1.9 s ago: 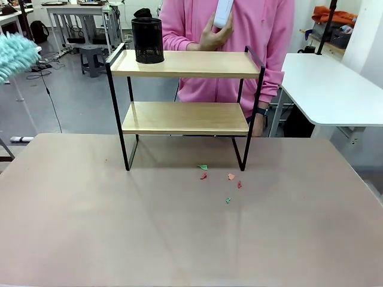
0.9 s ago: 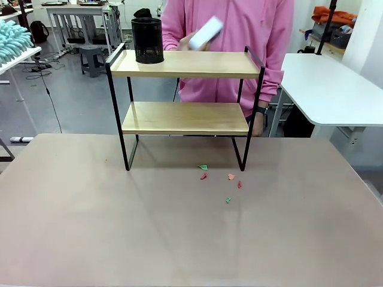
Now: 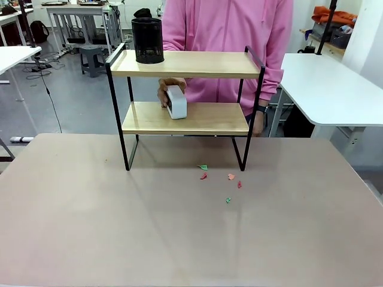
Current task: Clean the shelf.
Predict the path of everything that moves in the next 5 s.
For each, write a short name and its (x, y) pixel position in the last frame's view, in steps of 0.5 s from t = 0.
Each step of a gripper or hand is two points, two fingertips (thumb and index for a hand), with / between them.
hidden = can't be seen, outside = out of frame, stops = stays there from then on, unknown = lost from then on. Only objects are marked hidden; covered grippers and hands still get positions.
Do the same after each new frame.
teal microfiber duster: hidden hidden (84, 39) (117, 111) (135, 166) (137, 162) (142, 166) (144, 168) (146, 170) (147, 171) (149, 171)
robot's left gripper: outside outside outside outside outside outside outside/(4, 171) (4, 168)/(9, 173) (4, 169)/(9, 174) (4, 169)/(9, 174) outside/(18, 176)
robot's right gripper: outside outside outside (362, 85)/outside (301, 134)/(336, 110) (265, 144)/(290, 122) (216, 165)/(231, 138) (216, 182)/(230, 158) (219, 184)/(223, 178) (220, 186)/(223, 181) (221, 187)/(224, 183)

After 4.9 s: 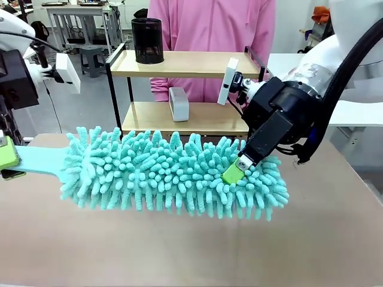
teal microfiber duster: (147, 171) (154, 173) (233, 122) (317, 76) (360, 95) (353, 143) (353, 143) (353, 141) (352, 139) (341, 99) (305, 37)
hand on the right: outside outside outside (250, 138)/(253, 145) (251, 133)/(253, 140) (290, 122)/(277, 136) (341, 114)/(313, 134) (330, 116)/(313, 126) (322, 116)/(313, 121) (309, 95)/(302, 101) (278, 65)/(274, 70)
robot's left gripper: outside/(20, 179) outside/(14, 162) outside outside outside stops
robot's right gripper: (220, 186)/(223, 182) (228, 186)/(231, 182) (307, 149)/(314, 143) outside outside (381, 165)/outside outside outside outside outside (311, 171)/(323, 133)

